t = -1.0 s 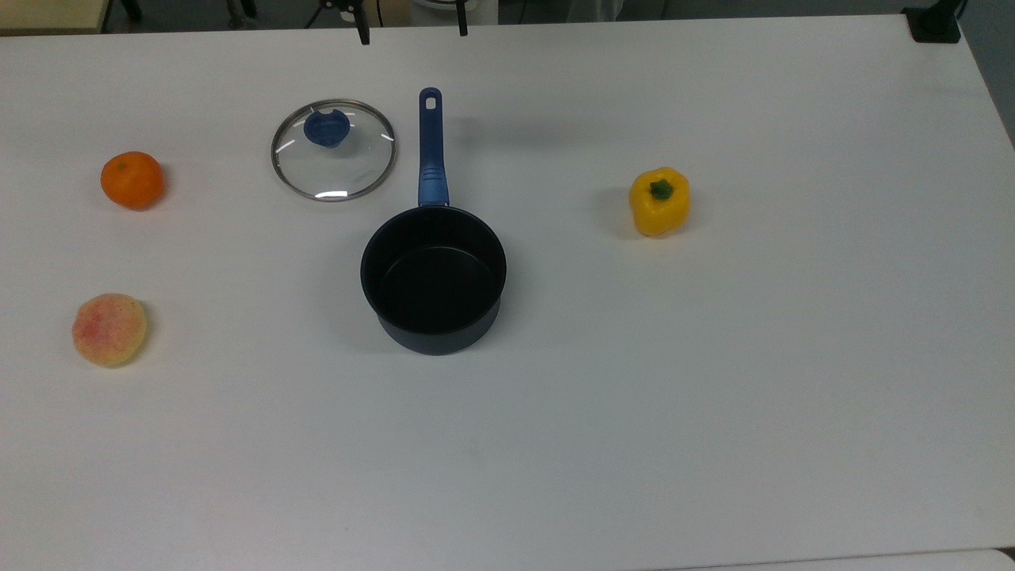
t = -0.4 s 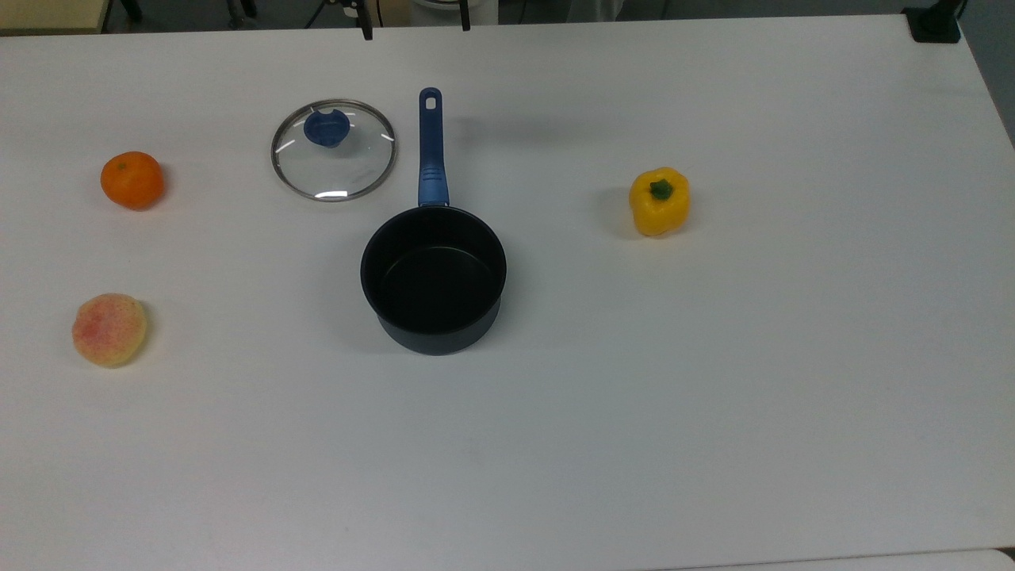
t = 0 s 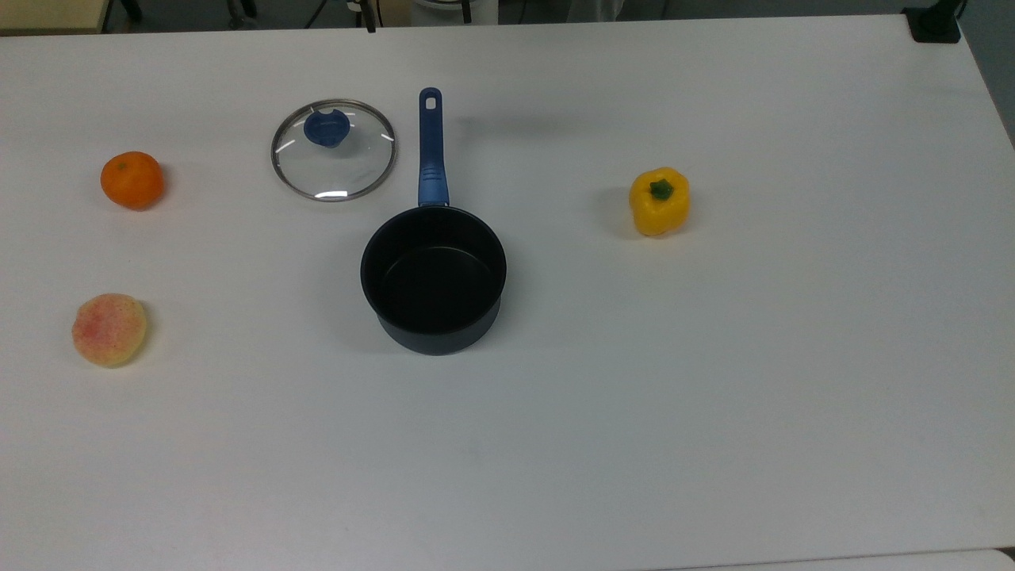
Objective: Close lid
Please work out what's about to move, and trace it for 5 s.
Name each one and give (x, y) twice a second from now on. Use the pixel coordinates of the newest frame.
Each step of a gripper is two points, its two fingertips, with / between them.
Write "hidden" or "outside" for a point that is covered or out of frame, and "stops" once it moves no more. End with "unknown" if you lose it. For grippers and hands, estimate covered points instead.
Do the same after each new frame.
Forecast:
glass lid with blue knob: (333, 149) (333, 149) (333, 149) (333, 149) (333, 149) (333, 149) (333, 149) (333, 149) (335, 147) (307, 125) (309, 111)
gripper: (377, 26)/(463, 18) (370, 25)/(457, 18) (340, 11)/(429, 10) (306, 1)/(391, 4) (302, 24)/(380, 28) (304, 68)/(373, 61) (303, 110)/(369, 104) (300, 129)/(364, 122) (308, 137)/(352, 132) (270, 113)/(317, 111) (263, 90)/(318, 91)

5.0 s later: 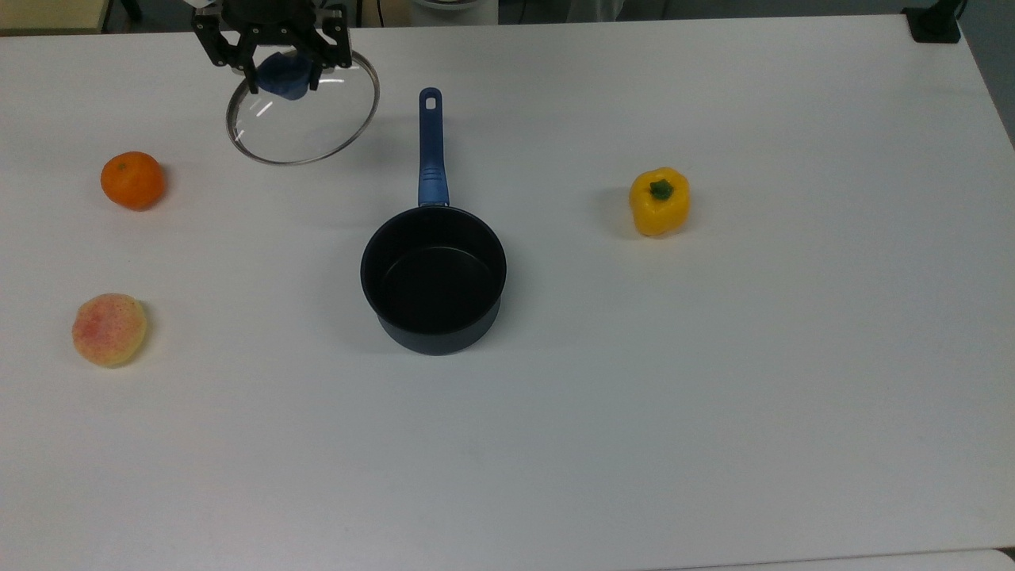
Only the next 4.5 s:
glass lid with blue knob: (303, 105) (368, 165) (420, 226) (425, 248) (424, 263) (429, 270) stops
gripper: (260, 87)/(314, 88) (326, 147)/(380, 149) (387, 214)/(437, 211) (389, 235)/(439, 233) (393, 251)/(442, 248) (398, 259)/(447, 255) (402, 260)/(450, 256) (391, 258)/(463, 257) (393, 174)/(477, 184) outside/(470, 8)

